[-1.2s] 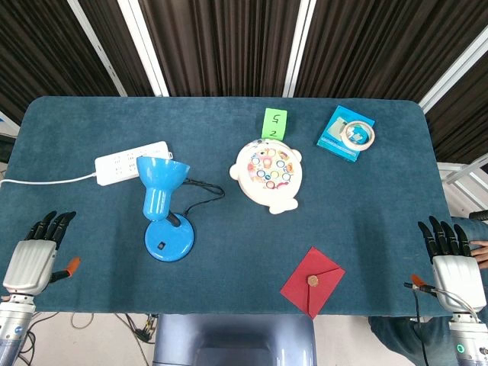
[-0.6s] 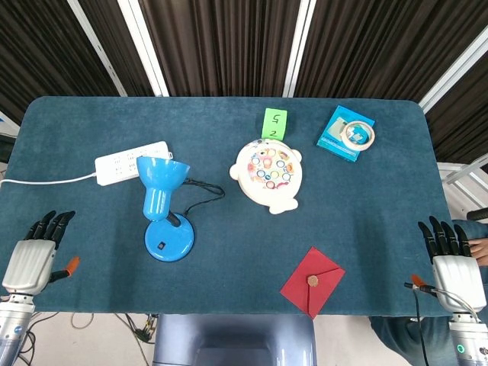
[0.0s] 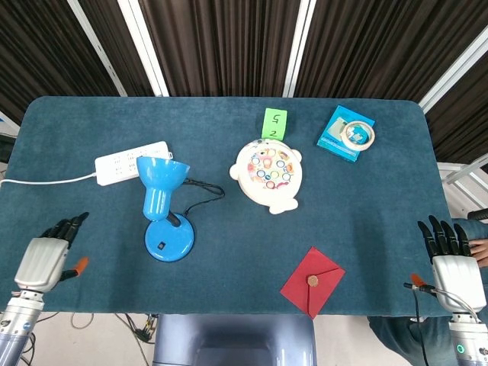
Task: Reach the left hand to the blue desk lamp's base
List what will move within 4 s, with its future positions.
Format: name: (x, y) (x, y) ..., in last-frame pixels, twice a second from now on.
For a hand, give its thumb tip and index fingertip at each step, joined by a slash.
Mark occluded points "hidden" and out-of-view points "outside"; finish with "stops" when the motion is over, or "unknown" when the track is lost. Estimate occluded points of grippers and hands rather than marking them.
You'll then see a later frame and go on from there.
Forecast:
left robot hand: (87, 259)/(88, 213) (134, 267)/(150, 236) (145, 273)/(163, 245) (143, 272)/(162, 245) (143, 271)/(162, 245) (145, 271)/(162, 245) (131, 268)/(145, 235) (114, 265)/(122, 224) (104, 262)/(109, 217)

